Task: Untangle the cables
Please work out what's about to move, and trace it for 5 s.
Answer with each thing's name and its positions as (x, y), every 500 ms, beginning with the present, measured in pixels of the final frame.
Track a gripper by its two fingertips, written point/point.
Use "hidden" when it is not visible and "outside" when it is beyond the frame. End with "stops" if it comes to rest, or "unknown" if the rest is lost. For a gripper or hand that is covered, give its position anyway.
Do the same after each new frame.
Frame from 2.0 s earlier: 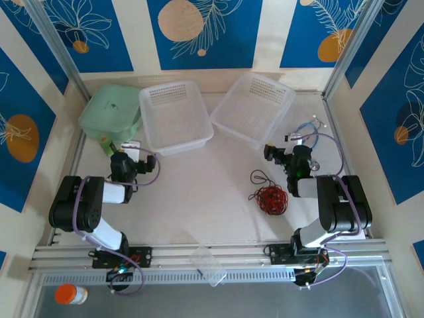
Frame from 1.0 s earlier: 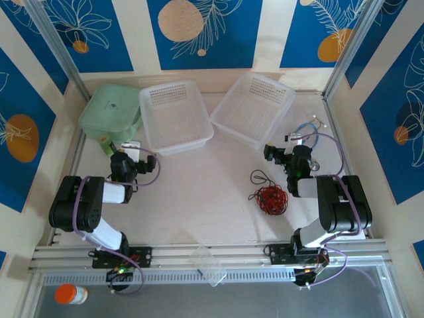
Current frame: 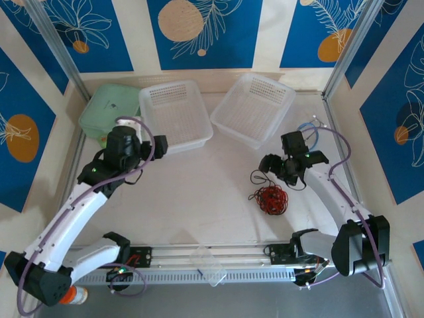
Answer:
red cable: (272, 200) (272, 200) (258, 192) (238, 193) (219, 194) (214, 194) (213, 194) (223, 199) stops
black cable: (267, 192) (267, 192) (255, 184) (235, 184) (214, 185) (210, 185) (209, 185) (219, 191) (216, 193) (217, 193) (221, 193)
robot's left gripper: (138, 140)/(162, 139) (197, 184)/(216, 190) (200, 175)/(221, 182) (176, 170)/(199, 176) (181, 185)/(198, 189) (189, 186)/(202, 188) (198, 193)/(202, 193) (190, 192)/(190, 193) (175, 184)/(191, 187) (192, 194)/(210, 199) (210, 201)/(213, 201)
robot's right gripper: (265, 169)/(283, 176) (266, 199)/(280, 207) (257, 197)/(257, 197) (216, 194)/(220, 195) (223, 190)/(239, 193) (219, 195)/(234, 199) (226, 196)/(226, 197) (240, 201)/(243, 202) (235, 198)/(248, 201) (229, 194)/(243, 200) (239, 202)/(241, 203)

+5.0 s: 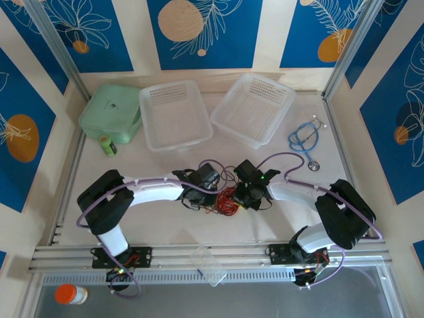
red cable: (223, 201) (222, 197) (220, 193) (218, 195) (217, 190) (209, 185) (206, 186) (205, 187) (207, 188) (211, 185) (217, 181)
black cable: (221, 193) (219, 192) (216, 192) (214, 195) (212, 194) (206, 190) (204, 191) (204, 191) (206, 192) (212, 195) (219, 197)
robot's left gripper: (210, 201)/(213, 201) (195, 183)/(201, 183) (195, 180)/(209, 183) (204, 179)/(218, 187) (214, 184)/(215, 184) (203, 175)/(203, 175) (199, 180)/(199, 180) (202, 179)/(202, 179) (201, 180)/(201, 180) (193, 177)/(193, 178) (189, 176)/(190, 176)
robot's right gripper: (239, 202)/(240, 203) (238, 196)/(239, 196) (234, 189)/(234, 189) (230, 188)/(230, 188) (229, 183)/(231, 182) (230, 181)/(244, 187) (220, 187)/(231, 195) (210, 184)/(219, 190) (214, 189)/(214, 189) (228, 183)/(228, 183) (240, 184)/(240, 184)

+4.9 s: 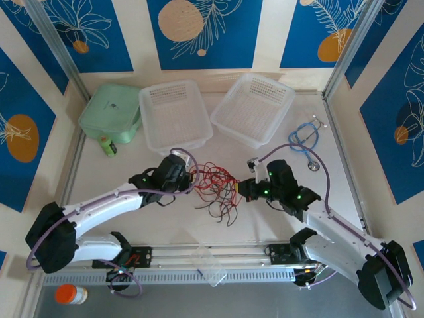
red cable: (216, 182) (221, 181) (233, 184) (233, 184) (232, 183) (230, 183) (225, 188) (222, 190) (220, 190) (218, 190) (216, 191)
black cable: (218, 197) (225, 195) (234, 197) (234, 197) (235, 197) (236, 196) (234, 194) (231, 194) (229, 194) stops
robot's left gripper: (189, 177)/(189, 177) (179, 171)/(184, 172) (171, 178)/(186, 178) (195, 180)/(211, 180) (208, 183)/(217, 183) (193, 178)/(194, 178) (177, 182)/(178, 182) (172, 183)/(183, 184) (182, 172)/(197, 178) (202, 178)/(213, 185) (207, 181)/(207, 182)
robot's right gripper: (237, 185)/(237, 185) (247, 183)/(247, 183) (253, 186)/(257, 187) (245, 183)/(263, 195) (251, 195)/(257, 199) (261, 187)/(262, 187) (263, 188)/(263, 188) (238, 181)/(255, 185) (230, 183)/(244, 193) (247, 189)/(257, 201) (251, 190)/(255, 195)

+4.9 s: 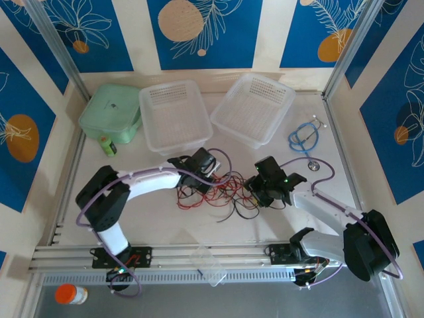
black cable: (227, 195) (224, 195) (221, 194) (218, 194) (218, 191) (219, 189) (219, 189) (219, 189) (220, 189) (223, 190) (223, 191)
robot's left gripper: (208, 184)/(209, 184) (198, 175)/(199, 176) (197, 177)/(198, 177) (196, 178)/(197, 179) (185, 186)/(185, 186) (187, 186)/(188, 186) (184, 181)/(197, 186) (165, 202)/(179, 204) (162, 199)/(180, 197) (164, 197)/(165, 197) (164, 190)/(165, 190)
robot's right gripper: (248, 188)/(255, 197) (260, 181)/(260, 181) (240, 194)/(259, 206) (243, 198)/(250, 204) (261, 184)/(261, 184) (251, 179)/(266, 179) (219, 180)/(236, 184) (200, 176)/(218, 180) (211, 180)/(217, 180) (219, 183)/(221, 183) (221, 188)/(223, 188)

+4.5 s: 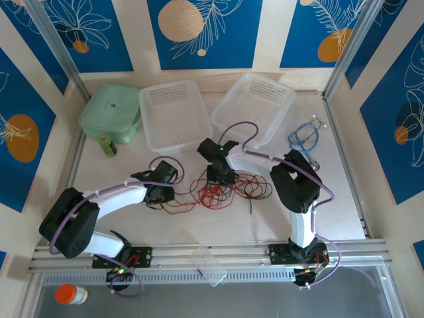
red cable: (214, 193) (210, 193) (207, 194) (203, 195) (201, 192) (200, 191) (200, 190) (200, 190) (199, 191) (196, 190) (195, 189)
black cable: (223, 190) (223, 191) (224, 192) (224, 193) (222, 192) (221, 192) (221, 192) (221, 192) (221, 193) (216, 191) (214, 191)
robot's left gripper: (164, 197)/(165, 197) (165, 191)/(165, 191) (144, 175)/(161, 174) (158, 193)/(174, 188) (164, 189)/(180, 183) (155, 191)/(173, 183) (158, 207)/(173, 198) (164, 197)/(176, 187) (174, 186)/(175, 185) (173, 165)/(173, 165) (169, 169)/(169, 168)
robot's right gripper: (219, 183)/(220, 183) (222, 188)/(223, 188) (212, 186)/(213, 186) (206, 181)/(207, 182) (205, 175)/(206, 176) (206, 174)/(207, 175) (205, 173)/(206, 174) (205, 175)/(205, 176) (203, 178)/(204, 178) (206, 177)/(220, 187) (216, 184)/(223, 189)

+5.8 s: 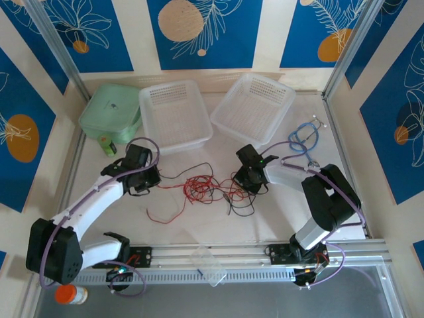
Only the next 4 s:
red cable: (203, 191) (207, 193) (215, 192) (214, 192) (213, 192) (211, 193) (210, 191) (211, 189) (213, 186)
black cable: (221, 189) (222, 189) (225, 189) (226, 189) (226, 189) (227, 190) (229, 190) (229, 188) (229, 186)
robot's left gripper: (155, 179)/(156, 179) (149, 187)/(150, 187) (158, 185)/(160, 185) (164, 169)/(180, 167) (189, 178)/(200, 179) (200, 188)/(207, 188) (196, 181)/(196, 181) (180, 173)/(180, 173) (174, 160)/(188, 162)
robot's right gripper: (243, 186)/(243, 186) (256, 186)/(256, 186) (270, 183)/(270, 183) (255, 177)/(267, 186) (229, 183)/(239, 188) (236, 195)/(236, 195) (236, 190)/(237, 190) (240, 179)/(240, 179) (240, 167)/(251, 172)

